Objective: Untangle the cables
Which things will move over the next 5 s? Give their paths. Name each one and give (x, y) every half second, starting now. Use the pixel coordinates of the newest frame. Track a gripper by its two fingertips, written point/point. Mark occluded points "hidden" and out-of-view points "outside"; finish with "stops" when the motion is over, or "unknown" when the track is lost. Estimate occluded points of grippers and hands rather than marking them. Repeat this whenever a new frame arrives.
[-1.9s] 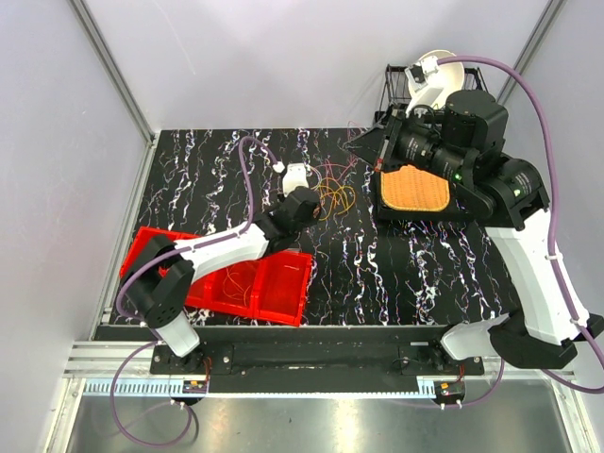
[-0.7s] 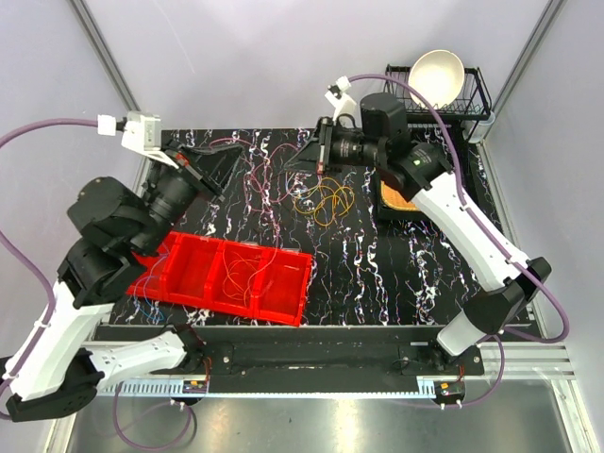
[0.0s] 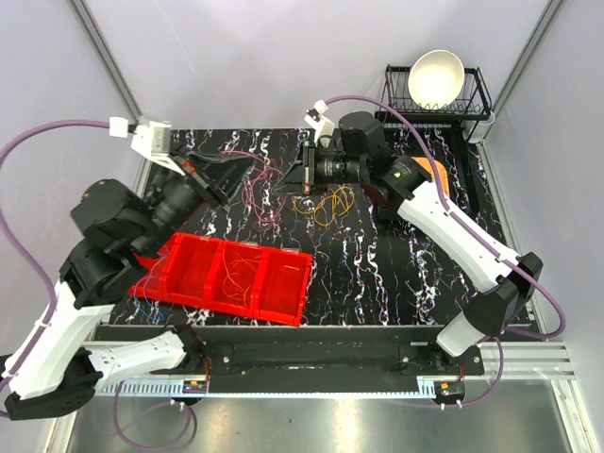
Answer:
pink cable: (261, 188) (282, 214) (287, 220) (275, 228) (277, 253) (282, 270) (282, 278) (285, 282) (288, 282) (290, 281) (290, 275)
robot's left gripper: (254, 155)/(254, 155) (270, 194)/(270, 194) (277, 213)/(277, 213) (251, 208)/(251, 208) (264, 233)/(264, 233) (281, 257)/(281, 257) (275, 261)/(275, 261) (280, 268)/(280, 268) (278, 271)/(278, 271) (275, 275)/(275, 275) (280, 273)/(280, 273)
robot's right gripper: (273, 191)/(273, 191) (291, 216)/(291, 216) (293, 217)/(293, 217) (279, 207)/(279, 207) (270, 240)/(270, 240) (279, 262)/(279, 262) (275, 271)/(275, 271) (286, 279)/(295, 278) (285, 269)/(301, 266) (284, 273)/(305, 268) (284, 248)/(307, 243)

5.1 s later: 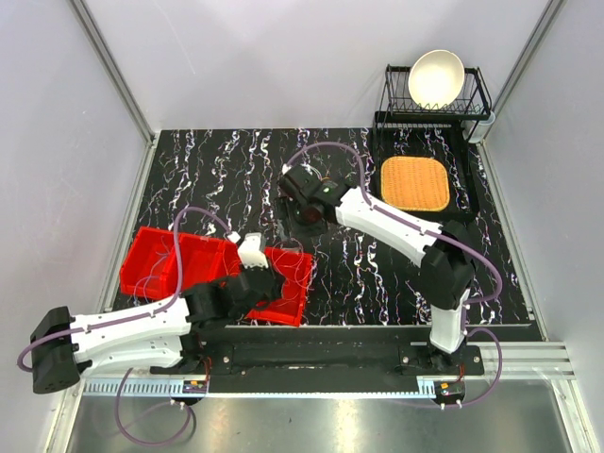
pink cable: (291, 273) (291, 271) (290, 276) (287, 279) (285, 279) (285, 279) (285, 279) (285, 279) (282, 279) stops
robot's left gripper: (283, 276)/(283, 276) (267, 288)/(280, 287) (277, 270)/(299, 269) (287, 267)/(308, 269) (309, 259)/(329, 265) (313, 257)/(328, 263) (310, 267)/(319, 271) (313, 269)/(313, 269) (290, 256)/(290, 256) (276, 266)/(276, 266) (274, 266)/(291, 269)
robot's right gripper: (285, 240)/(308, 236) (299, 228)/(322, 225) (307, 223)/(331, 220) (319, 228)/(343, 225) (347, 223)/(373, 223) (356, 226)/(381, 227) (353, 226)/(378, 227) (349, 222)/(374, 223) (345, 224)/(369, 226) (340, 225)/(362, 227) (335, 224)/(356, 226)

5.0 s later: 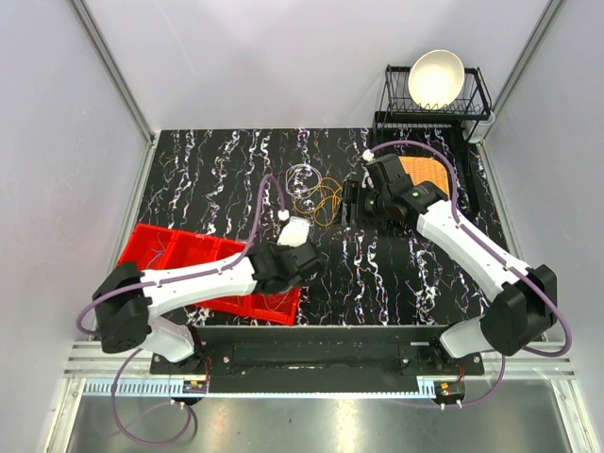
yellow cable: (327, 200) (327, 200) (327, 200) (327, 200) (320, 195) (317, 171) (320, 172) (326, 189) (325, 213) (327, 201) (326, 221)
robot's left gripper: (274, 267)/(290, 270) (251, 258)/(274, 260) (204, 265)/(235, 267) (203, 264)/(235, 266) (203, 263)/(236, 266) (203, 263)/(236, 266) (207, 260)/(233, 263) (271, 228)/(299, 241) (299, 201)/(329, 225) (321, 196)/(346, 216) (317, 189)/(346, 210)
robot's right gripper: (335, 224)/(356, 226) (330, 222)/(351, 225) (320, 207)/(342, 211) (334, 199)/(354, 201) (347, 206)/(347, 206) (332, 158)/(332, 158) (329, 157)/(329, 157) (334, 170)/(334, 170) (334, 176)/(334, 176) (335, 181)/(335, 181) (337, 185)/(337, 185)

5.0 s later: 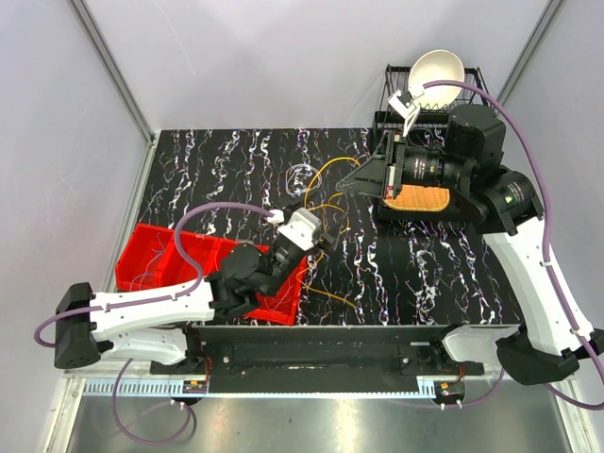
yellow cable: (326, 222) (301, 211) (243, 206) (179, 194) (156, 214) (163, 221) (178, 251) (173, 254) (165, 250) (176, 257) (191, 263)
robot's left gripper: (317, 189)/(345, 209) (323, 193)/(323, 193) (241, 166)/(241, 166) (162, 160)/(162, 160) (132, 169)/(132, 169) (144, 186)/(144, 186) (169, 224)/(169, 224) (142, 242)/(142, 242) (129, 225)/(129, 225) (145, 243)/(145, 243) (171, 240)/(171, 240)
robot's right gripper: (337, 185)/(337, 185) (334, 189)/(338, 188) (327, 191)/(342, 191) (324, 196)/(341, 199) (323, 198)/(339, 201) (322, 200)/(339, 203) (320, 203)/(336, 207) (319, 209)/(335, 213) (318, 209)/(334, 213) stops

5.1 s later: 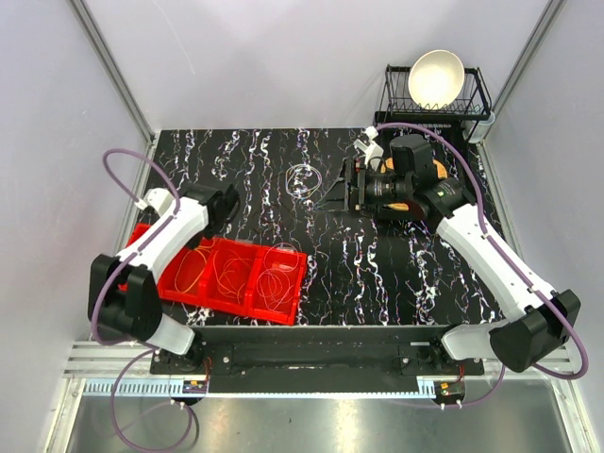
robot's left gripper: (175, 241)/(175, 241) (180, 274)/(180, 274) (192, 278)/(193, 277) (192, 273)/(201, 268) (195, 253)/(220, 248) (183, 247)/(215, 241) (175, 250)/(206, 243) stops
robot's right gripper: (315, 209)/(330, 214) (315, 210)/(331, 214) (317, 211)/(332, 214) (318, 211)/(333, 215) (318, 207)/(333, 210) (310, 193)/(331, 199) (298, 175)/(318, 179) (275, 180)/(296, 185) (263, 171)/(280, 183) (259, 173)/(274, 188) (264, 182)/(264, 182)

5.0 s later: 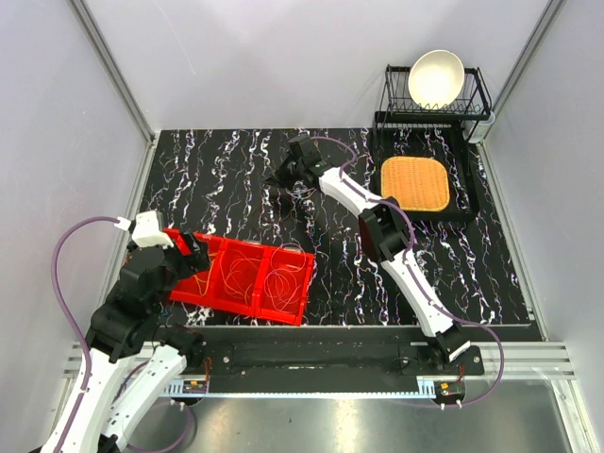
thin brown cable: (281, 206) (278, 204) (258, 175) (256, 167) (258, 165) (257, 152) (235, 163) (215, 169) (203, 176) (199, 170) (200, 177)
robot's right gripper: (264, 182)/(264, 182) (259, 183)/(259, 183) (236, 138)/(236, 138) (240, 126)/(240, 126) (247, 127)/(247, 127) (242, 107)/(242, 107) (216, 120)/(216, 120) (195, 127)/(195, 127) (182, 132)/(182, 132) (180, 118)/(180, 118) (184, 156)/(184, 156)

